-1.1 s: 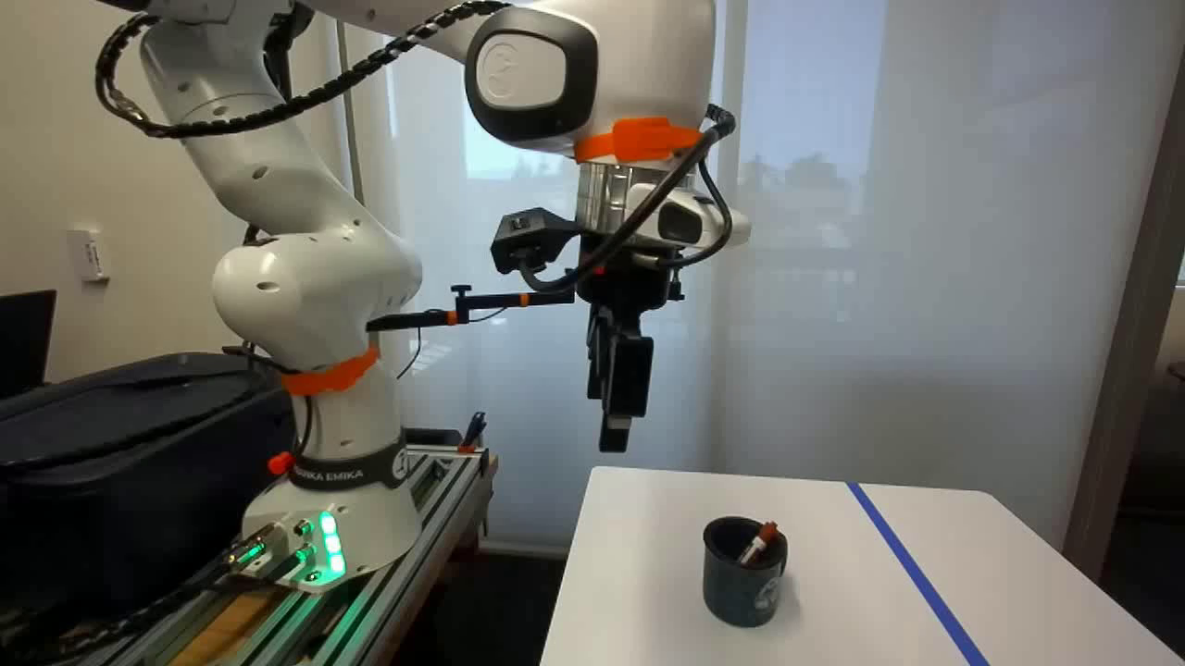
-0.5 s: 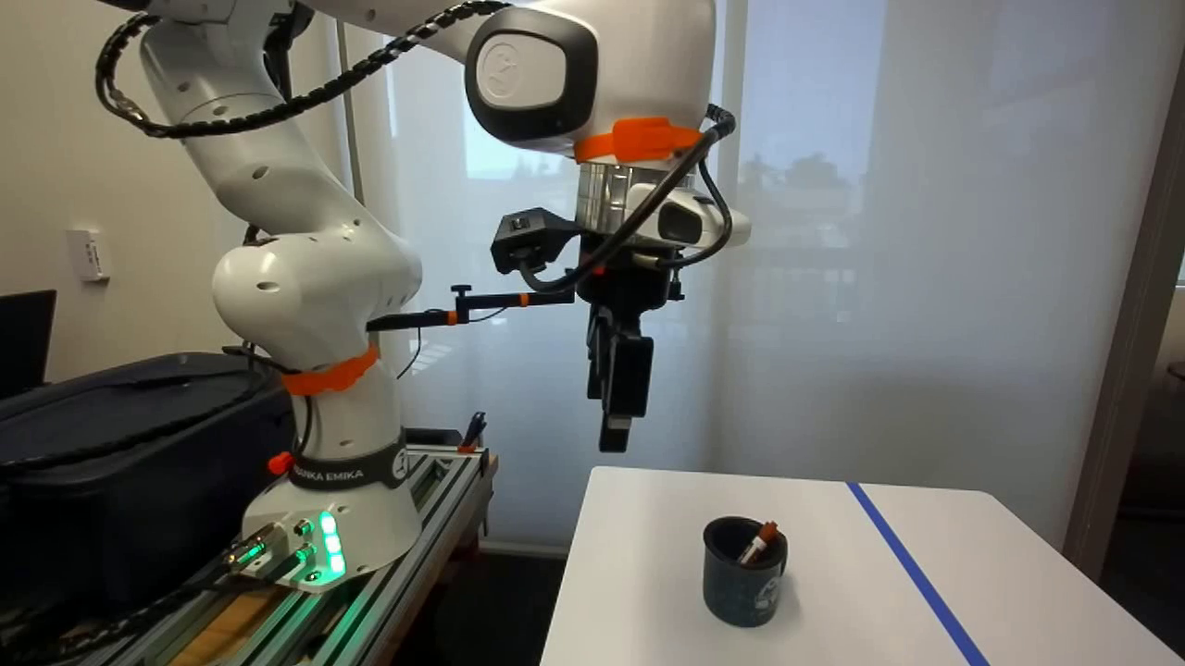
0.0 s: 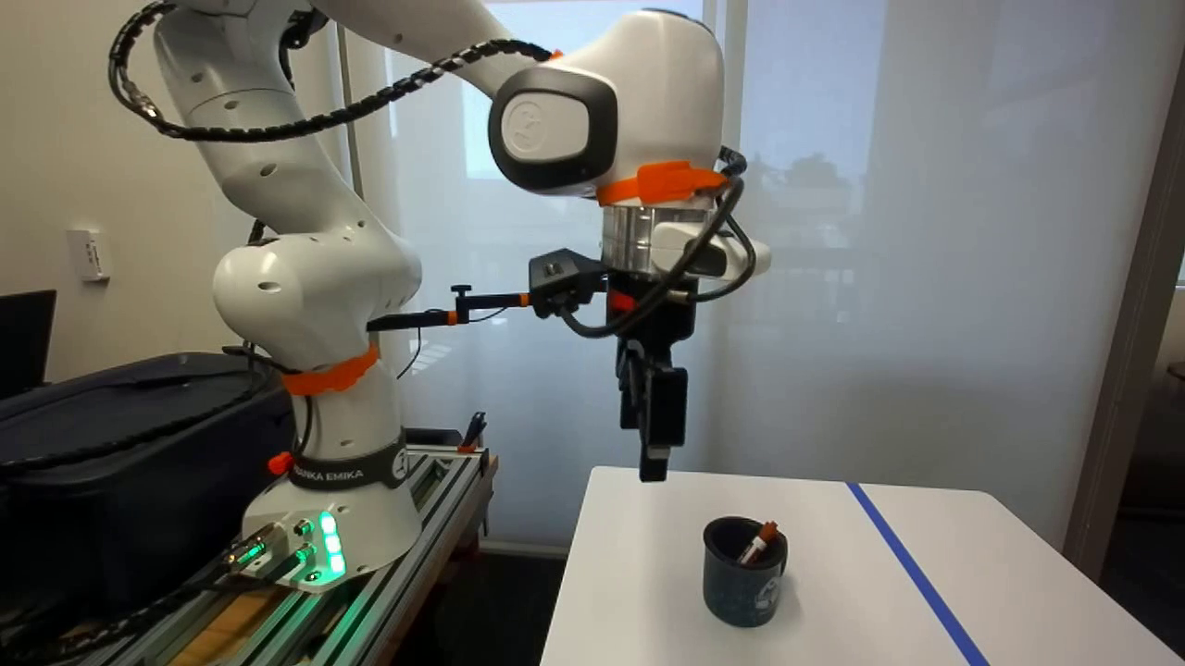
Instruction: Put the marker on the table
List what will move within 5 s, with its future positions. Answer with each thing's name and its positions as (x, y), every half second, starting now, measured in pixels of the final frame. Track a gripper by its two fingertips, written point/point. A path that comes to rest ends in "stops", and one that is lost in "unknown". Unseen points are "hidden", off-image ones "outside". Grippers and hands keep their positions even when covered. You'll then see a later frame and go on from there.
gripper: (651, 479)/(629, 431) (700, 523)/(671, 473) (744, 521)/(708, 472) (757, 530)/(718, 483) (769, 525)/(726, 481) (773, 545)/(737, 511) (771, 550)/(743, 523) (766, 551)/(745, 532) (759, 557)/(749, 547) (762, 547)/(752, 538) (777, 539)/(767, 530)

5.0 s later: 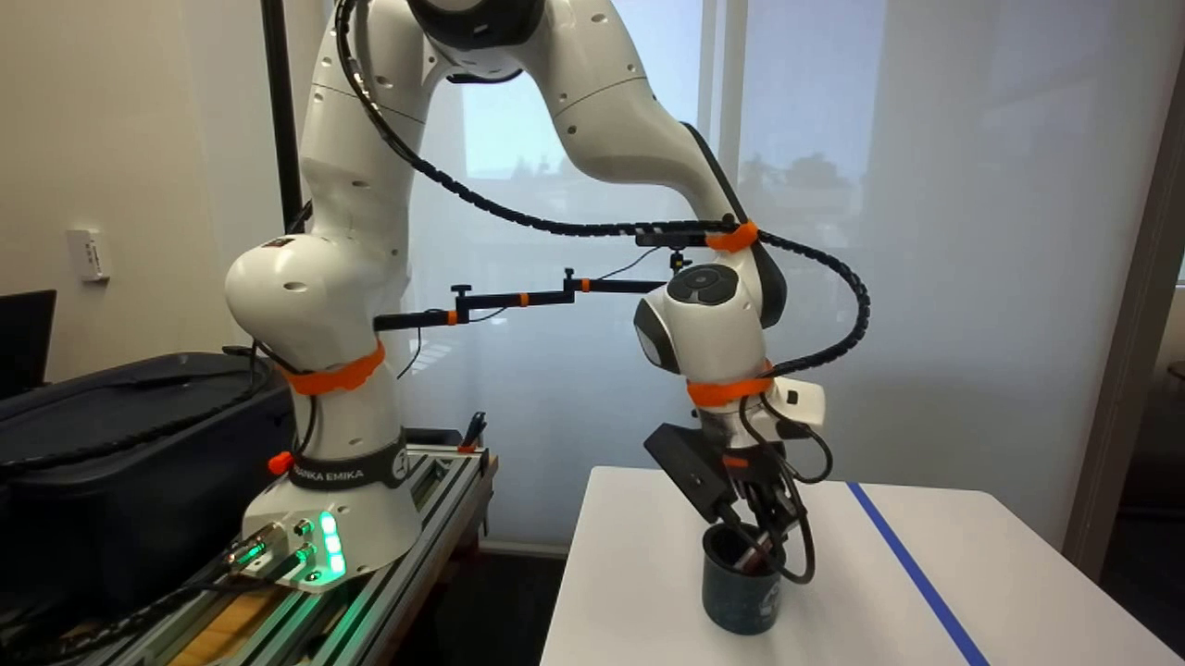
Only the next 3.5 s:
white marker with orange-brown cap: (752, 555) (813, 553) hidden hidden hidden hidden hidden hidden
gripper: (777, 539)/(767, 530) (828, 547)/(818, 535) (886, 621)/(876, 605) outside outside outside/(870, 625) (836, 588)/(808, 531) (802, 561)/(780, 509)

